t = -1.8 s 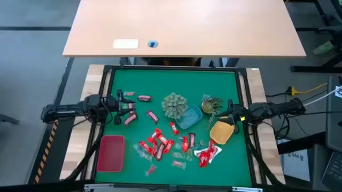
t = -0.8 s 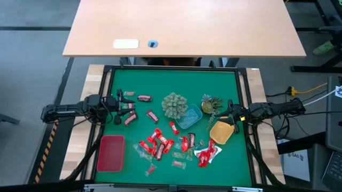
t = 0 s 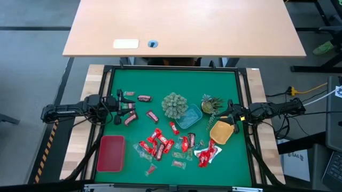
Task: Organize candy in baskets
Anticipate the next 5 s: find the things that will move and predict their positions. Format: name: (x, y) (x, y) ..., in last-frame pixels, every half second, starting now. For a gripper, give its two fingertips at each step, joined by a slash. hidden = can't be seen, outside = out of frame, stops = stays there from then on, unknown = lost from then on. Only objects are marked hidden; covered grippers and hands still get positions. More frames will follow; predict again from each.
dark brown chocolate bar: (144, 99) (144, 99) (144, 99) (144, 99) (144, 99) (144, 99) (144, 99) (144, 99) (145, 99) (151, 97) (160, 96)
robot's left gripper: (136, 103)/(135, 109) (136, 103)/(135, 109) (130, 93)/(130, 98) (133, 87)/(134, 92) (145, 87)/(147, 93) (148, 87)/(150, 92) (142, 92)/(144, 96) (141, 97)/(143, 101) (142, 98)/(144, 101) (144, 99)/(145, 101) (151, 93)/(152, 96)
robot's right gripper: (217, 119)/(216, 116) (217, 118)/(217, 115) (219, 116)/(218, 112) (218, 112)/(218, 108) stops

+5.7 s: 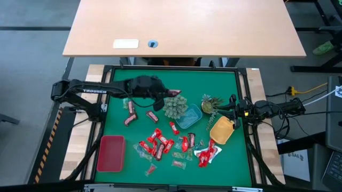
dark brown chocolate bar: (174, 93) (174, 114) (177, 122) (187, 123) (188, 120) (187, 120) stops
robot's left gripper: (171, 92)/(172, 95) (173, 117)/(173, 120) (173, 120)/(174, 124) (186, 122)/(187, 126) (186, 118)/(187, 121) (185, 118)/(187, 120) (185, 115)/(188, 120) (185, 116)/(188, 121) (186, 122)/(187, 128) (178, 136)/(180, 141) (170, 142)/(172, 147)

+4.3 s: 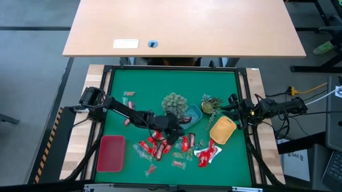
red wrapped candy bar: (168, 146) (168, 146) (168, 146) (168, 144) (168, 141) (169, 141) (170, 141) (167, 143) (164, 149) (160, 155) (158, 162)
robot's left gripper: (183, 130)/(185, 135) (171, 143)/(173, 148) (169, 141)/(171, 147) (169, 141)/(171, 147) (169, 138)/(171, 142) (172, 139)/(173, 142) (171, 138)/(172, 142) (170, 139)/(171, 143) (170, 140)/(171, 141) (163, 148)/(163, 150) (142, 146)/(142, 147)

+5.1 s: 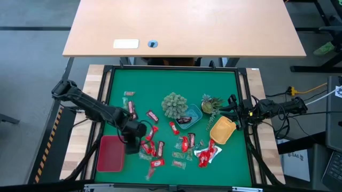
red wrapped candy bar: (152, 133) (152, 133) (152, 133) (152, 133) (152, 133) hidden hidden hidden hidden (124, 155) (110, 153)
robot's left gripper: (134, 147)/(135, 148) (110, 143)/(110, 145) (111, 139)/(113, 144) (133, 140)/(135, 145) (153, 128)/(156, 132) (152, 130)/(156, 134) (150, 132)/(154, 136) (151, 133)/(153, 135) (146, 145)/(148, 147) (124, 156)/(125, 159) (110, 151)/(111, 154)

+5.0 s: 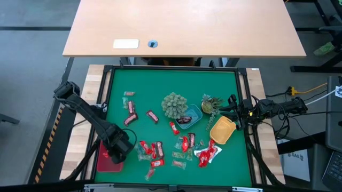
green candy in clear wrapper: (145, 157) (145, 157) (145, 157) (145, 157) (145, 157) (145, 157) (145, 157) (145, 157) (146, 156) (154, 153) hidden
robot's left gripper: (110, 151)/(111, 154) (110, 149)/(114, 155) (115, 155)/(118, 161) (124, 159)/(127, 165) (142, 148)/(144, 155) (143, 151)/(144, 158) (143, 153)/(144, 160) (142, 155)/(143, 162) (143, 155)/(144, 160) (146, 159)/(146, 164) (159, 153)/(159, 158)

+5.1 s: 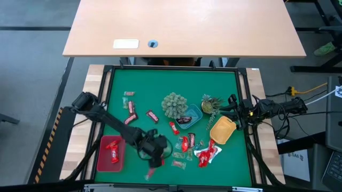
green candy in clear wrapper: hidden (188, 118) (192, 112) (195, 109) (196, 107) (196, 107) (196, 107) (194, 108) (191, 110) (192, 112) (193, 112)
robot's left gripper: (163, 147)/(164, 152) (183, 123)/(184, 128) (192, 111)/(193, 115) (195, 108)/(197, 113) (196, 106)/(197, 111) (196, 106)/(197, 111) (196, 106)/(197, 111) (196, 106)/(197, 111) (195, 107)/(197, 112) (194, 109)/(196, 113) (174, 107)/(175, 112)
robot's right gripper: (221, 113)/(220, 110) (219, 112)/(218, 109) (213, 113)/(212, 110) (209, 111)/(208, 108) (201, 111)/(200, 108) (199, 110)/(199, 107) (199, 109)/(199, 106) (196, 110)/(196, 107) (191, 111)/(191, 108) (193, 113)/(193, 110) (194, 114)/(194, 110)

